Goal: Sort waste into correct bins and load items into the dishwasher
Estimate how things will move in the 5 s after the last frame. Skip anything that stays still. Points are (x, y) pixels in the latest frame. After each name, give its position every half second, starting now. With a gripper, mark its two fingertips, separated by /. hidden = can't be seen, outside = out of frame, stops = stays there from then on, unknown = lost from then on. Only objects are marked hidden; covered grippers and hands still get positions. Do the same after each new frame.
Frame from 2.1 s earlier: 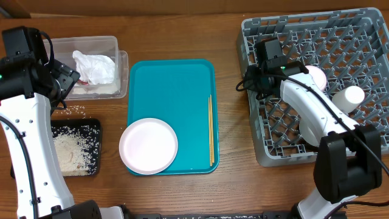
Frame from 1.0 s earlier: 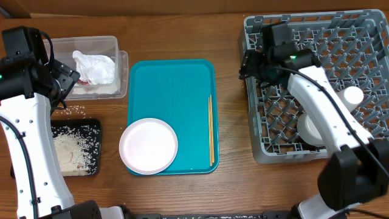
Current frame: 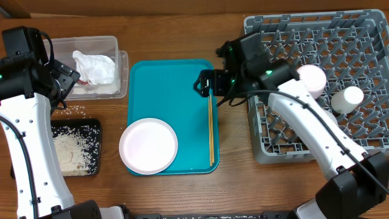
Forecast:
robot's right gripper: (195, 88)/(220, 89) (198, 98)/(213, 98) (194, 106)/(223, 111) (190, 102)/(211, 106) (197, 111)/(215, 113) (202, 114)/(214, 115) (197, 114)/(208, 115) (201, 118)/(212, 119) (200, 117)/(211, 118) (200, 119)/(211, 119) (207, 122)/(207, 122)

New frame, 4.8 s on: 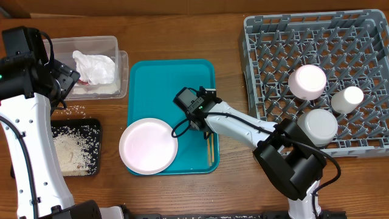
wooden chopstick: (208, 131) (204, 123) (246, 97) (277, 79) (270, 89) (262, 98) stops
wooden chopstick: (212, 128) (212, 128) (212, 128) (212, 128) (212, 128) (212, 128) (212, 127) (213, 126) (223, 116) (265, 80) (265, 97)
robot's right gripper: (206, 121)/(209, 121) (207, 110)/(207, 110) (263, 66)/(263, 66) (272, 69)/(278, 69) (262, 76)/(274, 76) (231, 86)/(242, 86) (200, 113)/(216, 114) (202, 122)/(210, 123) (222, 107)/(222, 107) (267, 74)/(267, 74) (260, 85)/(274, 84)

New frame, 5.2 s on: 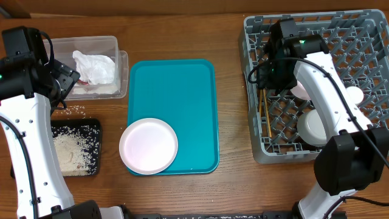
pink plate: (148, 146) (148, 146) (148, 146) (148, 145) (158, 128) (205, 81) (250, 52) (294, 24) (291, 32) (282, 39) (281, 39)
robot's right gripper: (257, 86)/(272, 86) (192, 104)/(215, 100) (170, 129)/(183, 127) (168, 134)/(178, 133) (181, 135)/(181, 135) (252, 67)/(252, 67) (319, 35)/(319, 35) (322, 32)/(322, 32) (307, 39)/(307, 39) (269, 43)/(298, 52) (292, 51)/(326, 73)

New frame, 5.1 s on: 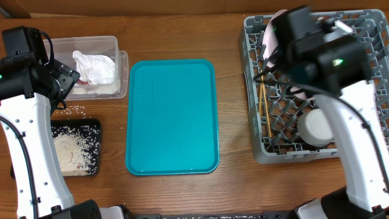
robot's right gripper: (285, 57)/(320, 78) (240, 84)/(280, 87) (280, 85)/(328, 85) (283, 113)/(327, 102) (275, 127)/(314, 112) (274, 128)/(313, 113) (277, 127)/(315, 114) (257, 132)/(285, 118) (258, 135)/(287, 119) (271, 127)/(303, 118) (274, 126)/(305, 121)

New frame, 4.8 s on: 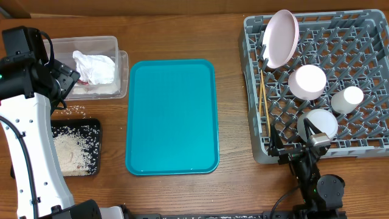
robot's left gripper: (46, 113)/(67, 82) (46, 113)/(67, 82) (46, 113)/(67, 82) (46, 113)/(67, 82) (48, 119)/(70, 88) (75, 148)/(95, 121) (107, 136)/(135, 125) (112, 144)/(141, 137) (114, 140)/(143, 137) (109, 127)/(142, 127) (111, 123)/(145, 127)

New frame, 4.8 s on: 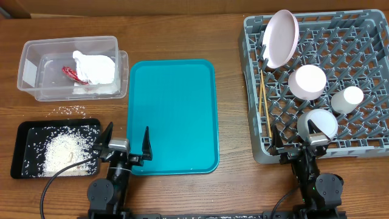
robot's left gripper: (113, 123)/(147, 127) (106, 128)/(139, 129) (100, 129)/(134, 128) stops

